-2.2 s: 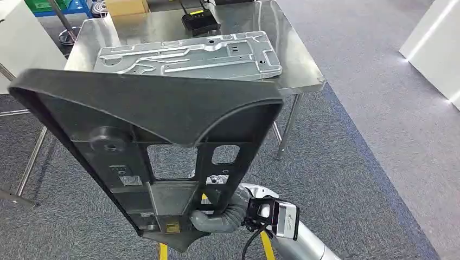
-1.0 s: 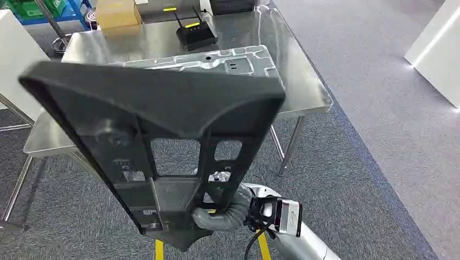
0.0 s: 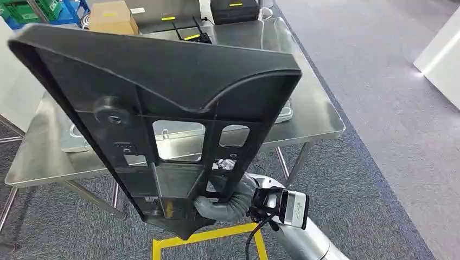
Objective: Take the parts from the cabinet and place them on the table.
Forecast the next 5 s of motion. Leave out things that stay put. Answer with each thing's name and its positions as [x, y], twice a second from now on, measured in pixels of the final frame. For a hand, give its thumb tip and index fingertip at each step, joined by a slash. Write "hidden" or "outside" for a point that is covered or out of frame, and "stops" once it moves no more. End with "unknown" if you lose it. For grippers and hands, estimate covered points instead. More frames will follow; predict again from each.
black plastic panel: [164, 118] [165, 105] [190, 57] [240, 41] [256, 70] [241, 100] [220, 130] [228, 131] [216, 132] [230, 132] [222, 134]
five-fingered robot hand: [197, 201]/[198, 159] [196, 190]/[202, 150] [209, 131]/[211, 94] [253, 83]/[258, 57] [250, 83]/[252, 66] [234, 110]/[230, 96] [218, 142]/[208, 129] [216, 142]/[205, 129] [211, 144]/[207, 103] [250, 147]/[260, 94] [351, 175]/[403, 113]

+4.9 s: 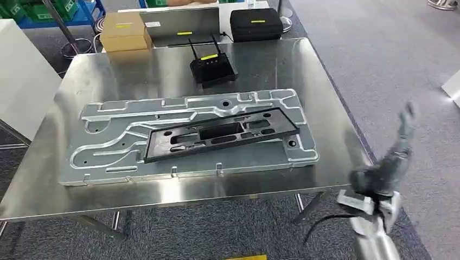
black plastic panel: [221, 134] [226, 132] [222, 115] [217, 97] [213, 79] [210, 65] [206, 52] [198, 41] [201, 32] [205, 25] [208, 18]
robot's right hand: [369, 127] outside [455, 211] outside outside outside outside outside outside outside outside

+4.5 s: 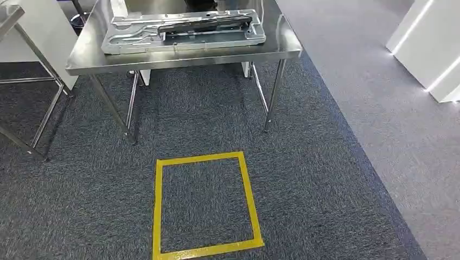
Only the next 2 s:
black plastic panel: [205, 25] [208, 18] [213, 12] stops

